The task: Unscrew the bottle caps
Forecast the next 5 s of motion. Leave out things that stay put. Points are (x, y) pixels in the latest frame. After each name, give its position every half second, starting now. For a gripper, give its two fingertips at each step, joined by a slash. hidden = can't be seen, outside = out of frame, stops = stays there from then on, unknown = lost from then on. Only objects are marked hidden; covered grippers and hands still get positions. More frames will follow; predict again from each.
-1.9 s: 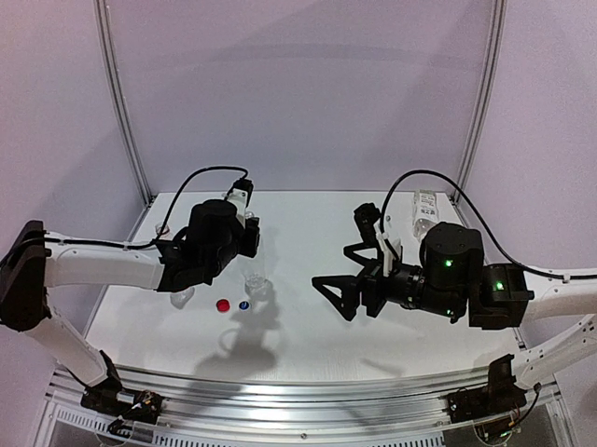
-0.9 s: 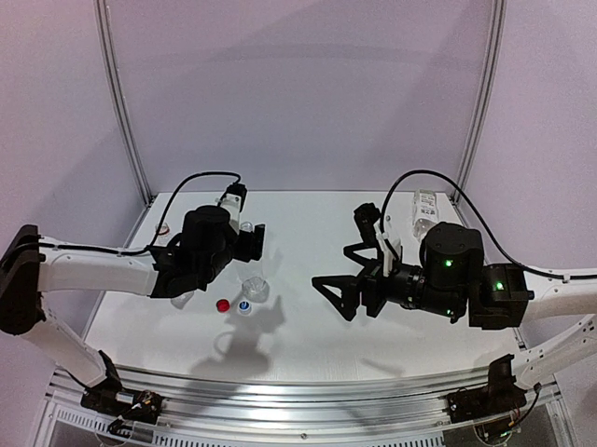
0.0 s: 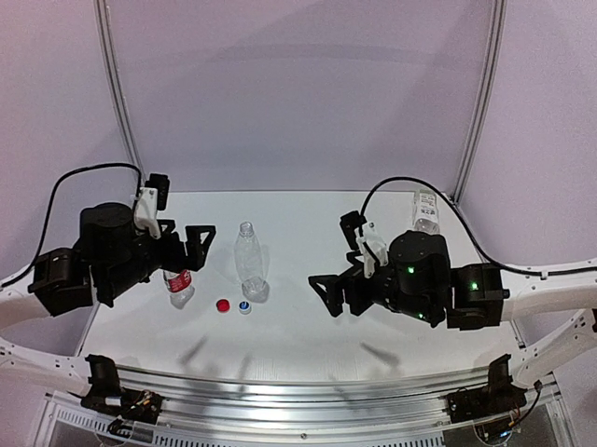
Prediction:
tea bottle with green and white label: (425, 215) (425, 215) (425, 215) (425, 215) (425, 215) (426, 212) (429, 192) (386, 200) (379, 227) (358, 246) (347, 257)
white and blue bottle cap: hidden hidden (425, 240) (425, 240) (425, 240) (425, 240) hidden (401, 246) (404, 272) (394, 290) (386, 302)
left gripper: (215, 227)/(174, 222) (187, 245)/(150, 238) (164, 246)/(130, 238) (156, 246)/(124, 238) (158, 246)/(125, 238) (159, 245)/(127, 237) (163, 243)/(132, 235) (202, 262)/(173, 243) (272, 296)/(252, 239) (307, 312)/(308, 251) (332, 297)/(336, 245)
right gripper: (308, 278)/(346, 255) (367, 232)/(378, 223) (395, 224)/(419, 228) (409, 231)/(434, 238) (416, 235)/(433, 239) (418, 234)/(433, 238) (423, 221)/(436, 224) (391, 246)/(404, 237) (389, 275)/(401, 265) (378, 294)/(388, 282) (369, 308)/(380, 295)

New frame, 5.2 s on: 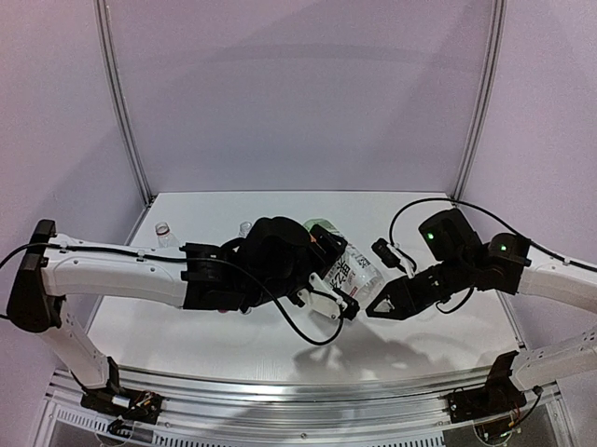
tea bottle with green and white label: (342, 262) (342, 264) (343, 264) (329, 252) (316, 244) (322, 259) (347, 280) (358, 293) (359, 296) (365, 284) (362, 274)
white and blue bottle cap: (382, 307) (382, 310) (384, 308) (380, 263) (350, 200) (335, 185) (362, 205) (376, 221) (377, 224) (387, 212) (378, 204)
left gripper: (341, 290)/(347, 242) (340, 284)/(349, 244) (334, 278)/(343, 248) (323, 272)/(325, 238) (318, 277)/(309, 242) (326, 295)/(316, 262) (350, 315)/(338, 280) (359, 327)/(347, 291) (363, 334)/(344, 284) (339, 325)/(326, 276) (305, 289)/(281, 245)
right gripper: (366, 313)/(377, 300) (365, 318)/(375, 302) (367, 310)/(381, 293) (397, 283)/(416, 265) (401, 285)/(409, 255) (381, 298)/(386, 257) (363, 311)/(374, 261) (358, 315)/(370, 274) (356, 316)/(369, 279) (362, 302)/(373, 269) (356, 287)/(370, 259)

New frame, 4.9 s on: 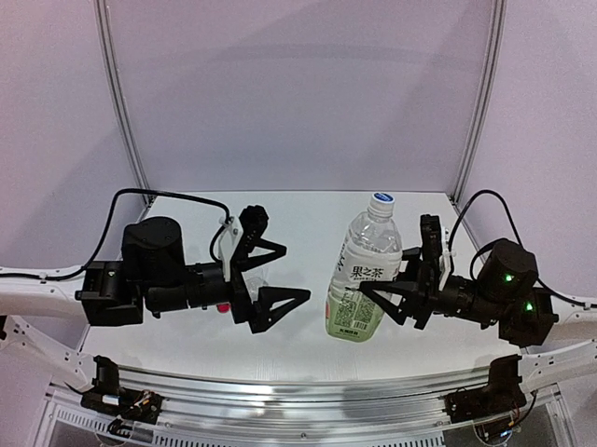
tea bottle with green and white label: (365, 273) (348, 283) (334, 311) (332, 320) (331, 321) (330, 321) (336, 301) (336, 300) (334, 311) (334, 323) (334, 316)
white and blue bottle cap: (382, 202) (351, 215) (321, 246) (316, 257) (314, 258) (314, 257) (318, 240) (320, 240) (319, 249) (318, 259) (319, 252)
left gripper: (311, 294)/(286, 250) (273, 253)/(245, 218) (284, 244)/(271, 208) (309, 263)/(301, 231) (321, 263)/(315, 241) (324, 262)/(320, 244) (334, 239)/(322, 230) (318, 229)/(304, 213) (297, 234)/(283, 204) (324, 267)/(319, 238) (329, 256)/(324, 239)
right gripper: (358, 286)/(372, 258) (343, 297)/(355, 267) (332, 325)/(341, 293) (329, 333)/(339, 300) (329, 334)/(337, 302) (328, 334)/(337, 301) (331, 311)/(345, 284) (332, 310)/(344, 283) (331, 324)/(340, 292) (333, 336)/(340, 302) (332, 329)/(341, 297)

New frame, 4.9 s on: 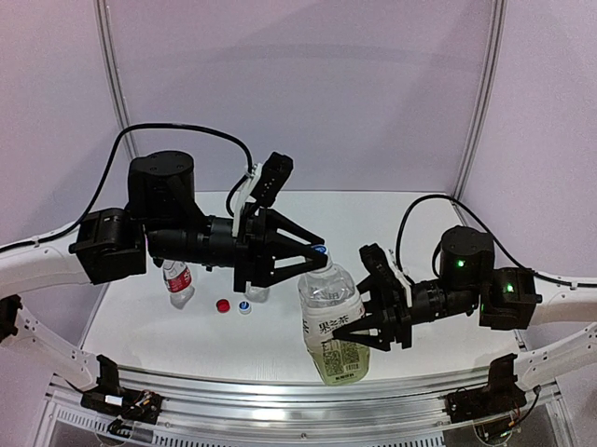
tea bottle with green and white label: (333, 319) (339, 294) (337, 294) (331, 315) (331, 319) (330, 321) (331, 303) (336, 288) (337, 291) (333, 306) (331, 316)
white and blue bottle cap: (318, 254) (325, 235) (323, 232) (315, 252) (315, 255) (314, 255) (315, 239) (321, 226) (323, 226) (318, 239) (315, 248)
left gripper: (327, 260)/(324, 241) (340, 229)/(324, 222) (338, 239)/(298, 212) (300, 257)/(286, 220) (328, 267)/(319, 241) (330, 262)/(322, 239) (333, 238)/(320, 224) (338, 220)/(321, 214) (334, 228)/(300, 211) (314, 242)/(291, 212) (333, 262)/(319, 230)
right gripper: (332, 333)/(340, 300) (332, 302)/(348, 277) (330, 304)/(346, 278) (329, 328)/(338, 297) (329, 332)/(338, 300) (329, 334)/(338, 302) (328, 314)/(340, 285) (329, 297)/(346, 272) (331, 300)/(347, 274) (330, 318)/(340, 287) (329, 329)/(338, 297)

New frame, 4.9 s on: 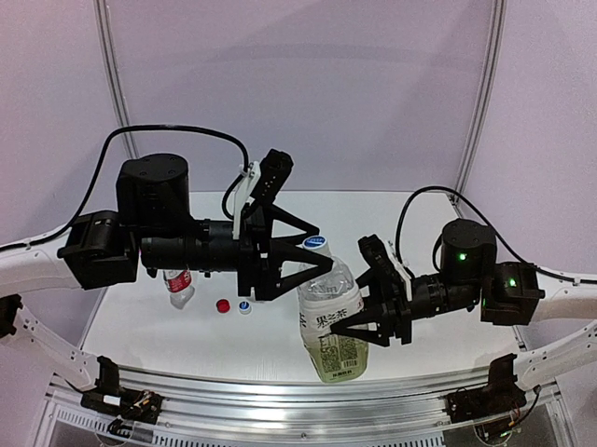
tea bottle with green and white label: (332, 315) (328, 316) (329, 305) (333, 294) (333, 299) (329, 317) (327, 324) (326, 322) (331, 309) (337, 290) (333, 295)
white and blue bottle cap: (316, 247) (312, 248) (312, 238) (320, 228) (319, 234) (310, 251) (308, 257) (307, 254) (313, 243) (322, 227) (318, 231)
left gripper: (333, 264)/(319, 230) (332, 254)/(320, 227) (332, 234)/(318, 219) (337, 221)/(320, 213) (317, 225)/(295, 208) (303, 254)/(287, 220) (316, 267)/(308, 236) (321, 260)/(315, 239) (325, 249)/(310, 232) (330, 237)/(299, 221) (304, 228)/(278, 203)
right gripper: (330, 328)/(339, 295) (327, 328)/(336, 296) (325, 316)/(338, 287) (327, 303)/(343, 277) (328, 308)/(342, 281) (327, 330)/(335, 297) (327, 337)/(334, 303) (326, 335)/(333, 302) (328, 321)/(338, 291) (331, 299)/(347, 274) (328, 306)/(342, 279)

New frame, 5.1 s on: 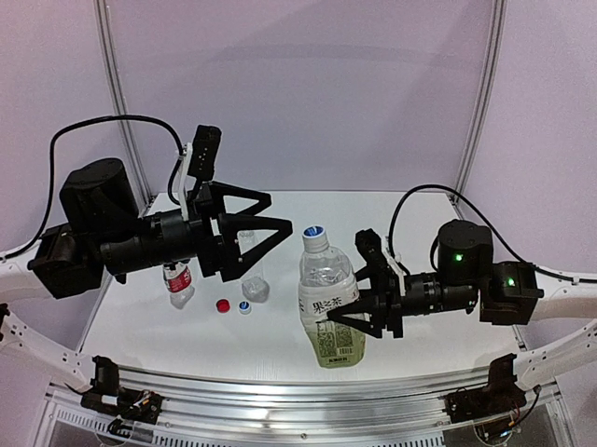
tea bottle with green and white label: (330, 302) (328, 315) (328, 318) (329, 311) (337, 285) (341, 278) (331, 307) (327, 325) (328, 320) (330, 305) (333, 291)
white and blue bottle cap: (314, 237) (311, 248) (309, 250) (309, 244) (317, 224) (326, 216) (315, 238) (304, 258) (303, 253) (303, 235) (302, 218)
left gripper: (292, 226)/(271, 198) (320, 252)/(306, 223) (326, 244)/(316, 223) (328, 237)/(319, 224) (332, 214)/(315, 210) (332, 222)/(293, 209) (288, 241)/(270, 206) (317, 255)/(305, 222) (321, 248)/(311, 227) (321, 227)/(309, 214) (321, 209)/(306, 202)
right gripper: (326, 314)/(339, 284) (327, 328)/(336, 296) (326, 330)/(335, 298) (326, 322)/(336, 292) (329, 294)/(349, 270) (333, 284)/(353, 262) (328, 318)/(339, 288) (327, 338)/(334, 304) (326, 333)/(335, 300) (326, 316)/(339, 286) (326, 300)/(343, 274)

